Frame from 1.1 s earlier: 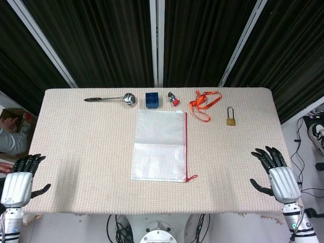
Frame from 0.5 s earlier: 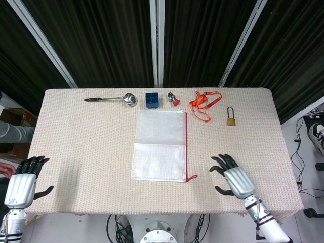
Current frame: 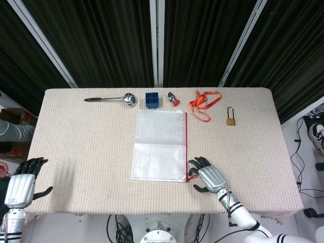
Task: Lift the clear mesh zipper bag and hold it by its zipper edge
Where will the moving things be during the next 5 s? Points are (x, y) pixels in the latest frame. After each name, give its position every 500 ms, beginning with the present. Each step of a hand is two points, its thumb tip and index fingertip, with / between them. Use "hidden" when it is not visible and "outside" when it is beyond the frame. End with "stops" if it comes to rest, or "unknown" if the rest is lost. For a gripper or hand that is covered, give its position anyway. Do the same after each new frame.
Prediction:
clear mesh bag with red zipper: (160, 146) (159, 146) (159, 146) (159, 145) (159, 142) (153, 136) (144, 131) (141, 128) stops
left robot hand: (52, 187)/(48, 160) (53, 187)/(49, 159) (52, 187)/(48, 160) (59, 184)/(56, 157) (87, 172)/(85, 147) (110, 159)/(109, 136) (123, 149)/(121, 129) (129, 142)/(125, 126) (128, 137)/(124, 127) (125, 134)/(123, 130) (123, 135)/(121, 132)
right robot hand: (194, 185)/(189, 175) (192, 183)/(188, 177) (190, 180)/(189, 177) (190, 174)/(189, 172) (181, 156)/(179, 153) (155, 134)/(154, 131) (133, 127)/(132, 124) (126, 123)/(124, 120) (125, 124)/(123, 121) (130, 126)/(128, 124) (137, 129)/(135, 126)

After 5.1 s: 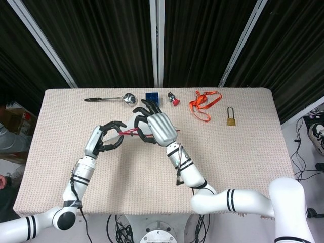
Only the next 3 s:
clear mesh bag with red zipper: (139, 128) (138, 128) (135, 129) (134, 130) (134, 131) (137, 131) (148, 144)
left robot hand: (123, 136)/(120, 132) (120, 133)/(118, 130) (114, 130)/(112, 126) (107, 128)/(104, 124) (100, 127)/(97, 123) (101, 127)/(99, 122) (101, 139)/(102, 128)
right robot hand: (138, 130)/(136, 127) (142, 130)/(140, 127) (151, 129)/(150, 126) (171, 128)/(169, 125) (196, 127)/(194, 124) (201, 130)/(199, 127) (205, 141)/(202, 136)

